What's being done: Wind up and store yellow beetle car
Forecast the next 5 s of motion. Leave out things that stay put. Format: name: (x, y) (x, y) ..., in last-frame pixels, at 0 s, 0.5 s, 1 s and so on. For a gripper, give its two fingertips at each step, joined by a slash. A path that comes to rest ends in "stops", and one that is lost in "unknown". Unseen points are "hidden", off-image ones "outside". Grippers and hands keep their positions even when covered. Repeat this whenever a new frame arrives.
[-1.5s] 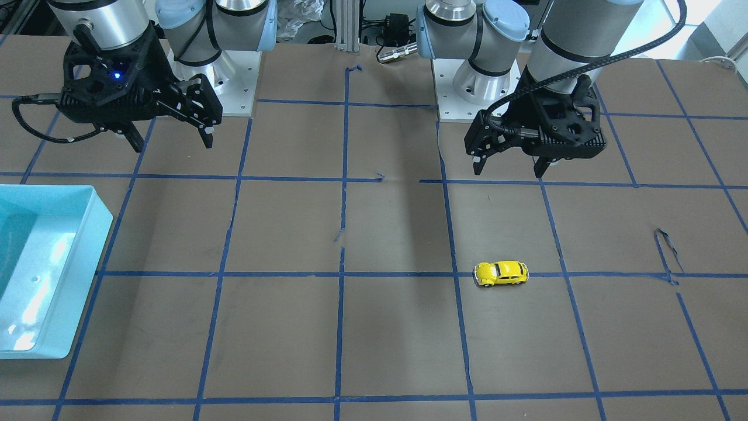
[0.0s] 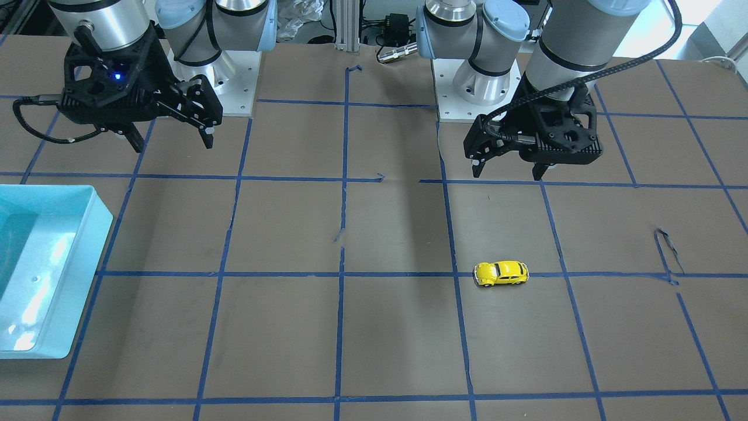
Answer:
robot's left gripper: (532, 177)/(477, 174) (532, 176)/(477, 174) (532, 177)/(478, 174) (522, 197)/(471, 183) (510, 229)/(475, 198) (519, 268)/(494, 231) (514, 292)/(505, 251) (510, 287)/(506, 250) (505, 286)/(500, 252) (504, 283)/(500, 256) (506, 277)/(504, 258)

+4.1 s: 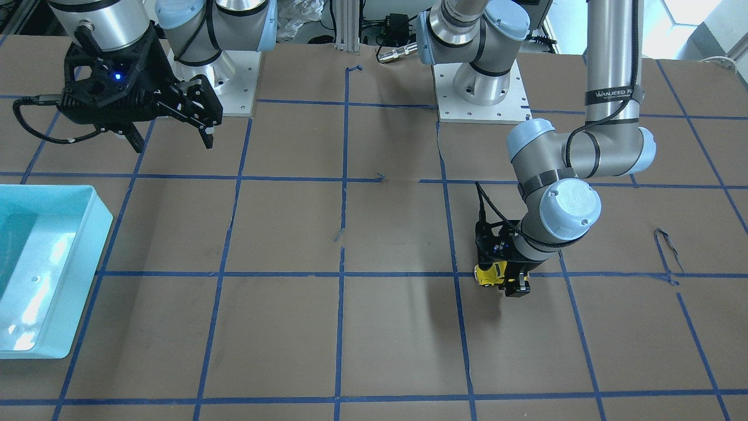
yellow beetle toy car: (501, 274) (504, 272) (507, 270) (517, 271) (527, 271) (539, 272) (549, 272) (552, 271) (559, 270) (566, 269) (573, 268)
robot's left gripper: (504, 286)/(500, 253) (504, 281)/(501, 258) (508, 277)/(505, 258) (517, 277)/(514, 258) (531, 277)/(527, 259) (545, 278)/(540, 259) (553, 278)/(548, 260) (555, 278)/(550, 260) (559, 278)/(554, 260) (566, 277)/(561, 259) (574, 275)/(569, 257)

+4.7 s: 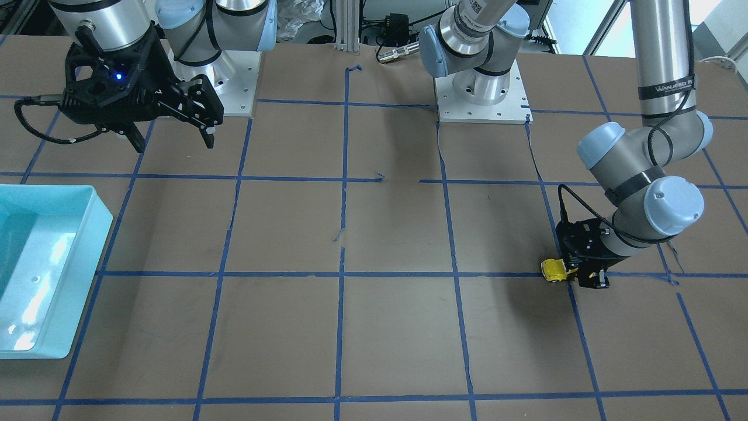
yellow beetle toy car: (568, 269) (577, 267) (585, 265) (579, 265) (531, 273) (378, 299) (211, 328) (110, 345) stops
robot's left gripper: (569, 277)/(564, 258) (577, 275)/(572, 257) (587, 273)/(582, 255) (593, 271)/(588, 252) (602, 280)/(591, 243) (603, 281)/(592, 243) (603, 281)/(592, 243) (603, 281)/(592, 243) (608, 280)/(595, 242) (597, 263)/(580, 224) (560, 222)/(533, 182)
robot's right gripper: (209, 143)/(146, 148) (209, 144)/(146, 148) (209, 143)/(147, 148) (209, 144)/(147, 148) (209, 144)/(147, 148) (209, 144)/(147, 148) (209, 144)/(147, 148) (209, 144)/(147, 148) (207, 152)/(144, 157) (184, 199)/(121, 218) (145, 253)/(86, 280)

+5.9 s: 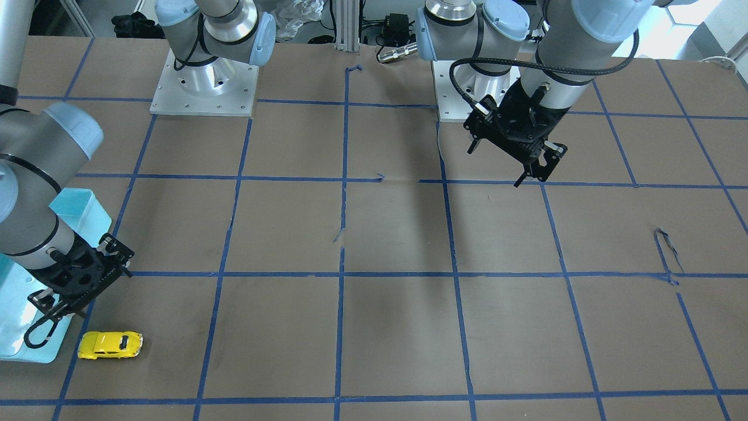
yellow beetle toy car: (110, 345) (110, 345) (110, 345) (110, 345) (106, 343) (92, 334) (52, 307) (3, 270) (18, 263) (32, 256) (37, 254)
robot's left gripper: (505, 171)/(459, 147) (511, 158)/(457, 143) (526, 162)/(468, 152) stops
robot's right gripper: (123, 285)/(87, 326) (109, 314)/(77, 360) (120, 323)/(92, 369) (126, 326)/(103, 364) (122, 334)/(109, 357) (106, 325)/(91, 350) (57, 290)/(39, 317) outside (29, 238)/(17, 258) (50, 246)/(39, 265) (39, 236)/(20, 265)

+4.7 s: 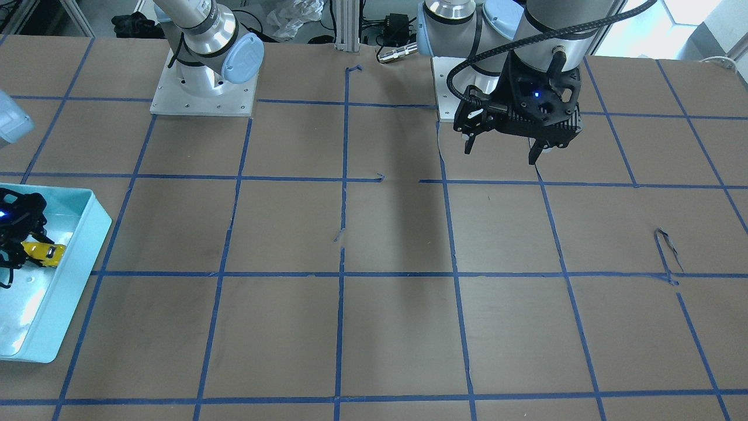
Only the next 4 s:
robot's right gripper: (50, 246)/(39, 265) (27, 220)/outside outside (45, 131)/outside (176, 137)/(111, 149) (251, 136)/(191, 134) stops

